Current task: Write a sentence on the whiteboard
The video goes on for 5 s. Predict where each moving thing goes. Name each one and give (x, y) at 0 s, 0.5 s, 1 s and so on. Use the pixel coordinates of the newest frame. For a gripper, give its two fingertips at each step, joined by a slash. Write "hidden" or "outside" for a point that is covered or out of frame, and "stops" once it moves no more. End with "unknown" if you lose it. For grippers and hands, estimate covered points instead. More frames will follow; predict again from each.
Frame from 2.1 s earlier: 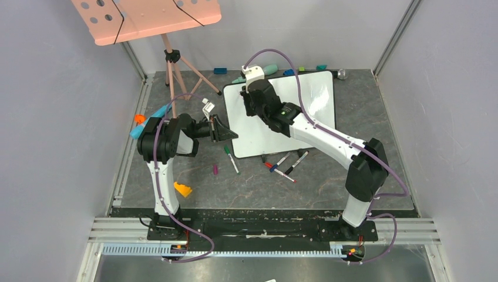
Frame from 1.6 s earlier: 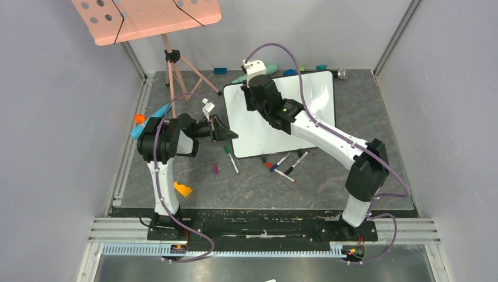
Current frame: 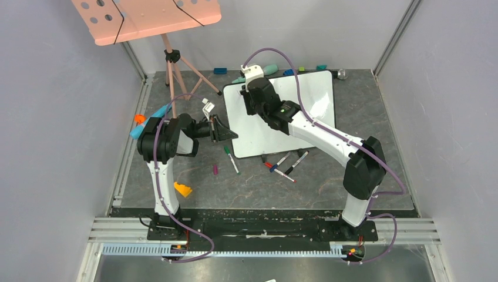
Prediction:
robot's right gripper: (248, 100)/(249, 100) (249, 102)/(250, 102) (250, 106)/(251, 105) (250, 108)/(251, 107) (253, 103)/(254, 102) (257, 101)/(258, 100) (256, 102)/(257, 101) (256, 100)/(257, 99) (254, 100)/(256, 100) (255, 104)/(256, 103) (260, 104)/(261, 104)

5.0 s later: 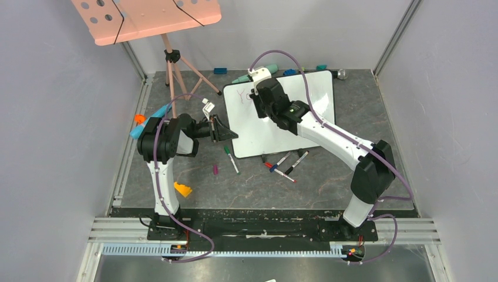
magenta marker: (253, 97) (252, 94) (252, 94) (251, 94) (255, 95) (257, 94) (258, 93) (259, 96) (261, 96) stops

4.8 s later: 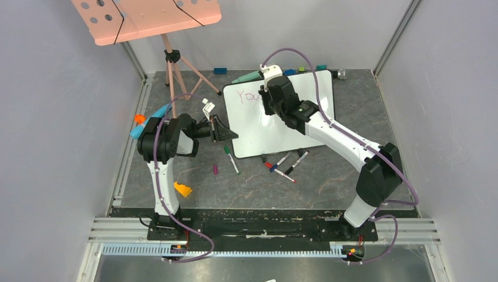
magenta marker: (262, 93) (263, 92) (264, 92) (266, 94) (273, 94) (279, 93) (284, 94) (286, 99) (288, 105) (289, 111) (289, 112)
robot's right gripper: (266, 101)/(268, 101) (267, 99)/(268, 99) (267, 99)/(268, 98) (267, 104)/(269, 103) (273, 105)/(274, 104) (278, 100)/(280, 100) (285, 98)/(287, 97) (296, 104)/(298, 103) (292, 108)/(293, 108) stops

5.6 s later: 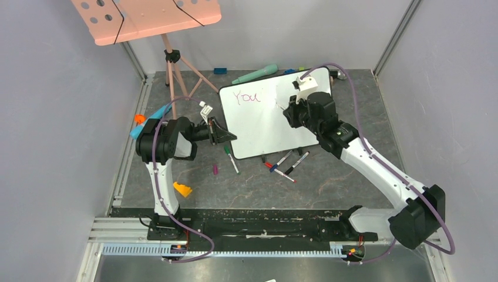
magenta marker: (288, 113) (282, 106) (282, 104) (283, 104) (285, 104) (286, 99) (288, 94) (289, 94) (288, 93) stops
robot's right gripper: (285, 111)/(287, 110) (279, 102)/(280, 102) (280, 102)/(281, 102) (282, 103)/(284, 103) (285, 102)/(286, 102) (286, 105)/(287, 104) (288, 102)/(289, 102) (289, 103)/(291, 102) (290, 101)/(291, 100) (288, 99)/(290, 99) (285, 102)/(287, 101)

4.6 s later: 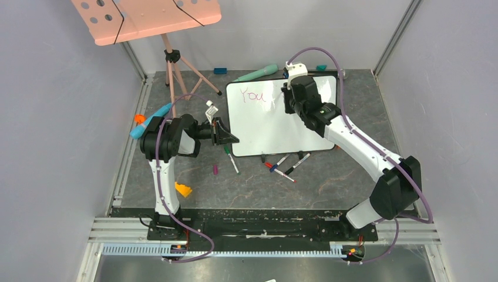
magenta marker: (285, 90) (283, 95) (286, 98) (293, 94) (294, 93) stops
robot's right gripper: (287, 99)/(289, 99) (285, 104)/(286, 104) (290, 108)/(291, 107) (293, 102)/(295, 102) (296, 105)/(297, 104) (298, 103)/(299, 103) (298, 99)/(300, 99) (295, 100)/(296, 99) (293, 103)/(294, 102) (296, 104)/(298, 104) (298, 102)/(299, 102)

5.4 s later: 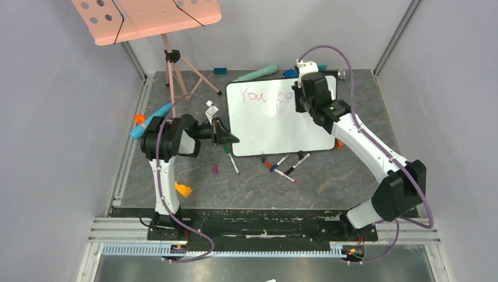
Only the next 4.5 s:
magenta marker: (295, 88) (296, 92) (300, 93) (303, 90) (304, 88) (303, 87) (303, 94) (305, 91) (306, 87) (308, 86)
robot's right gripper: (299, 99)/(300, 99) (298, 103)/(300, 103) (301, 105)/(302, 104) (307, 97)/(308, 97) (306, 100)/(307, 99) (305, 98)/(307, 98) (305, 105)/(306, 105) (304, 103)/(305, 103) (305, 97)/(306, 97) (310, 98)/(311, 97)

